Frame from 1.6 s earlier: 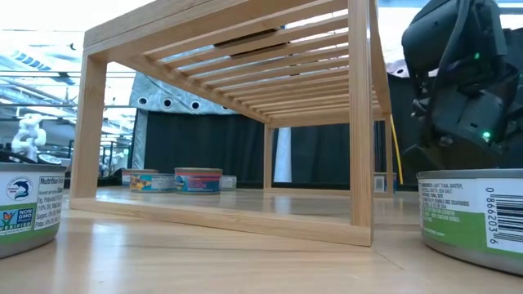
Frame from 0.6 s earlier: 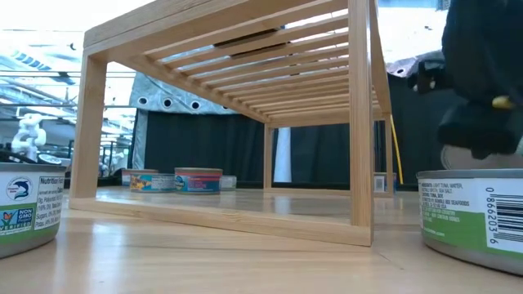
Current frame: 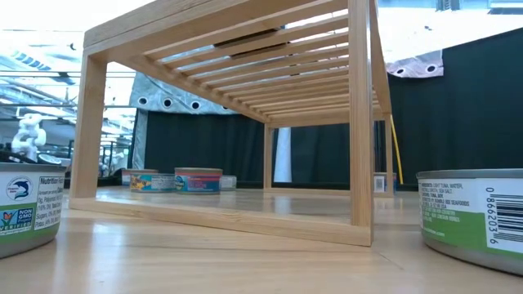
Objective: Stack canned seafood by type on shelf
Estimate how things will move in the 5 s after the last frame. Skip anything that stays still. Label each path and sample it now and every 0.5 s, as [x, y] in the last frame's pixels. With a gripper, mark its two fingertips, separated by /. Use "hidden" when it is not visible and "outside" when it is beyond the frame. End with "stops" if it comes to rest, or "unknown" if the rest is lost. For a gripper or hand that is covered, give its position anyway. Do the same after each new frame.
metal seafood can: hidden hidden [315, 39] [307, 42] [304, 53] [306, 65] [307, 67] [307, 67] [306, 64] [296, 65] [296, 65]
right gripper: outside outside [284, 45]/[343, 45] [278, 47]/[338, 47] [275, 57]/[335, 57] [276, 67]/[339, 65] [276, 69]/[340, 67] [276, 69]/[340, 67] [273, 65]/[340, 64] [266, 42]/[337, 39] outside

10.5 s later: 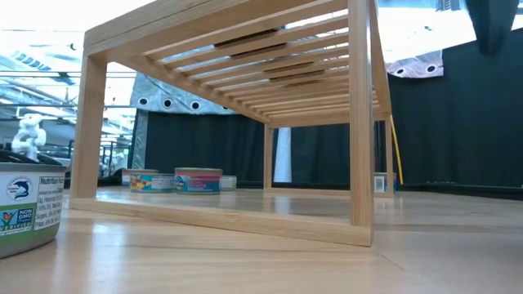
green and white tuna can: hidden hidden hidden hidden hidden hidden hidden [301, 28] [300, 33] [298, 37] [298, 39]
right gripper: outside outside outside outside outside outside outside [271, 34]/[330, 31] [270, 39]/[329, 35] [268, 43]/[329, 40] [266, 45]/[335, 41]

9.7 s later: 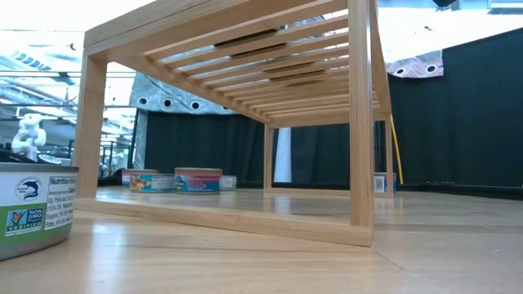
green and white tuna can: [26, 211] [25, 210] [5, 206] [4, 205] hidden hidden hidden hidden hidden hidden hidden

